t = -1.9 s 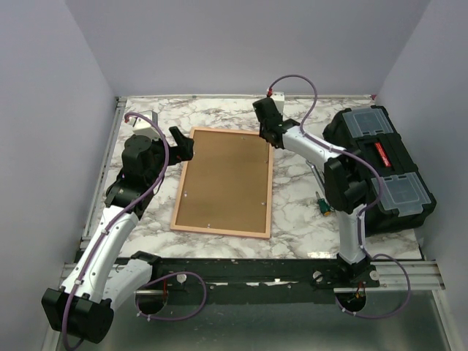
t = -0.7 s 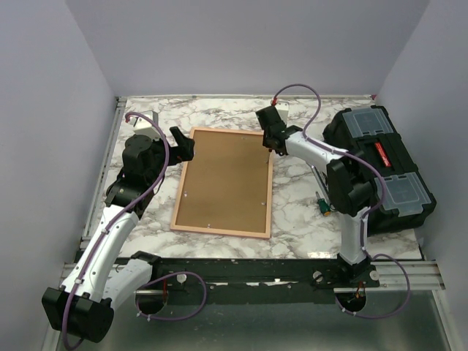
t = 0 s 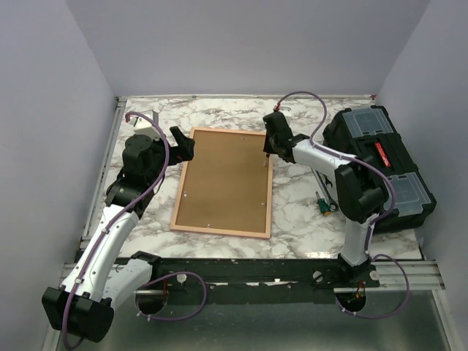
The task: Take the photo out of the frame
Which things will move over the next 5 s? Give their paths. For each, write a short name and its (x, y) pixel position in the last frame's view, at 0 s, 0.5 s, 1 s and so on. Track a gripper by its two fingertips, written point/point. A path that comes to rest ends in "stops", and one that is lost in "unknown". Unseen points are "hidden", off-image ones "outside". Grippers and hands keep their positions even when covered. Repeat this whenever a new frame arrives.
yellow-handled screwdriver: (268, 152) (267, 165) (266, 178) (265, 187) (265, 189) (265, 188) (266, 187) (266, 190) (266, 191) (266, 189) (265, 201)
robot's right gripper: (267, 146)/(271, 147) (263, 167)/(267, 166) (263, 181)/(267, 180) (259, 180)/(262, 179) (260, 183)/(263, 182) (260, 181)/(264, 180) (260, 181)/(263, 180) (260, 184)/(263, 183) (260, 185)/(263, 184) (260, 177)/(264, 176) (255, 203)/(259, 203)

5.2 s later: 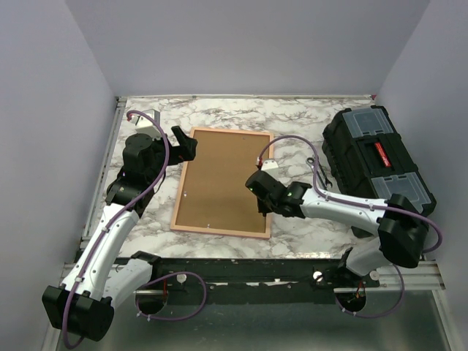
wooden picture frame: (227, 181) (235, 181) (238, 182) (231, 183) (217, 184) (208, 184) (208, 184) (210, 176) (210, 160) stops
yellow-handled screwdriver: (264, 210) hidden (294, 184) (284, 174) (267, 157) (262, 181) (271, 222) hidden hidden (272, 159) (266, 167)
robot's left gripper: (170, 143)/(195, 140) (171, 143)/(196, 140) (172, 143)/(196, 140) (171, 144)/(196, 140) (171, 144)/(196, 141) (171, 144)/(196, 141) (171, 144)/(196, 140) (171, 144)/(196, 140) (175, 143)/(199, 140) (234, 156)/(246, 160) (251, 171)/(260, 176)
robot's right gripper: (261, 204)/(264, 203) (280, 200)/(284, 200) (298, 182)/(302, 182) (288, 155)/(291, 155) (241, 128)/(245, 128) (260, 171)/(264, 170) (268, 211)/(271, 211) (270, 191)/(274, 192) (278, 142)/(282, 142) (264, 151)/(267, 152) (257, 156)/(259, 158)

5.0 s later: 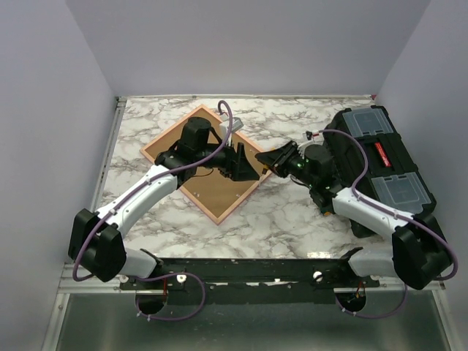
wooden picture frame: (210, 160) (210, 160) (210, 160) (210, 160) (210, 160) (210, 160) (210, 160) (210, 160) (214, 162) (234, 170) (235, 170)
robot's left gripper: (251, 171)/(260, 176) (255, 177)/(258, 179) (256, 177)/(257, 178) (258, 186)/(258, 186) (258, 188)/(258, 188) (222, 155)/(237, 168) (188, 142)/(211, 148) (191, 144)/(214, 149) stops
robot's right gripper: (257, 156)/(258, 158) (247, 153)/(248, 155) (259, 154)/(268, 155) (257, 175)/(258, 174) (258, 177)/(258, 177) (261, 169)/(263, 169) (226, 194)/(230, 193) (228, 200)/(231, 199) (236, 202)/(240, 201) (277, 196)/(281, 196) (305, 169)/(309, 170)

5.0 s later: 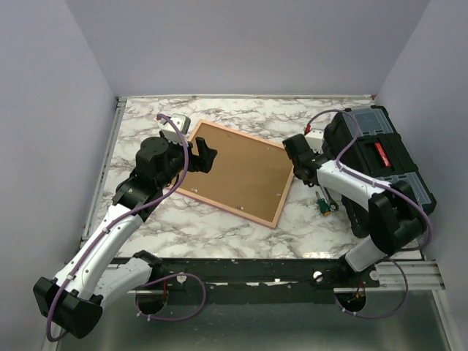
wooden picture frame: (235, 170) (227, 164) (218, 158) stops
robot's right gripper: (305, 168)/(309, 169) (285, 144)/(289, 145) (264, 133)/(268, 133) (265, 150)/(269, 150) (265, 157)/(269, 156) (267, 161)/(271, 161) (266, 164)/(270, 164) (264, 164)/(268, 163) (266, 159)/(270, 159) (264, 160)/(268, 160) (263, 160)/(267, 160)

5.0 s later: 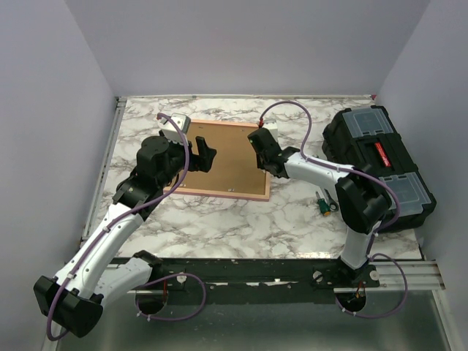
yellow-handled screwdriver: hidden hidden hidden (279, 171) (303, 199) (314, 218) (316, 218) stops
robot's left gripper: (193, 144)/(215, 150) (193, 144)/(216, 150) (193, 144)/(216, 150) (193, 145)/(216, 150) (194, 145)/(216, 150) (192, 144)/(215, 150) (192, 144)/(215, 150) (192, 144)/(215, 150) (192, 144)/(215, 150) (202, 150)/(227, 163) (214, 152)/(235, 173)
robot's right gripper: (263, 160)/(267, 160) (264, 163)/(268, 163) (263, 164)/(267, 163) (276, 165)/(280, 165) (305, 207)/(309, 207) (313, 225)/(317, 225) (311, 223)/(317, 222) (310, 222)/(323, 221) (295, 203)/(316, 203) (256, 181)/(274, 183) (260, 180)/(271, 182)

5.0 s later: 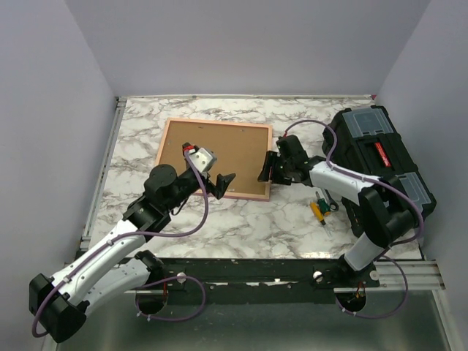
wooden picture frame: (215, 158) (215, 158) (215, 158) (214, 148) (215, 150) (216, 149) (215, 148) (215, 148) (217, 146) (219, 143) (221, 144)
robot's left gripper: (213, 153)/(235, 174) (222, 158)/(239, 182) (231, 175)/(243, 200) (233, 174)/(243, 198) (229, 167)/(235, 187) (229, 170)/(230, 174) (229, 171)/(230, 175) (225, 158)/(228, 163) (228, 151)/(232, 155) (236, 130)/(242, 134) (237, 131)/(242, 135)
robot's right gripper: (259, 180)/(272, 182) (264, 186)/(272, 188) (268, 185)/(272, 185) (267, 170)/(271, 170) (269, 170)/(273, 171) (271, 167)/(274, 168) (290, 117)/(308, 120) (316, 116)/(336, 120) (303, 145)/(321, 150) (261, 178)/(279, 179) (241, 189)/(257, 185)

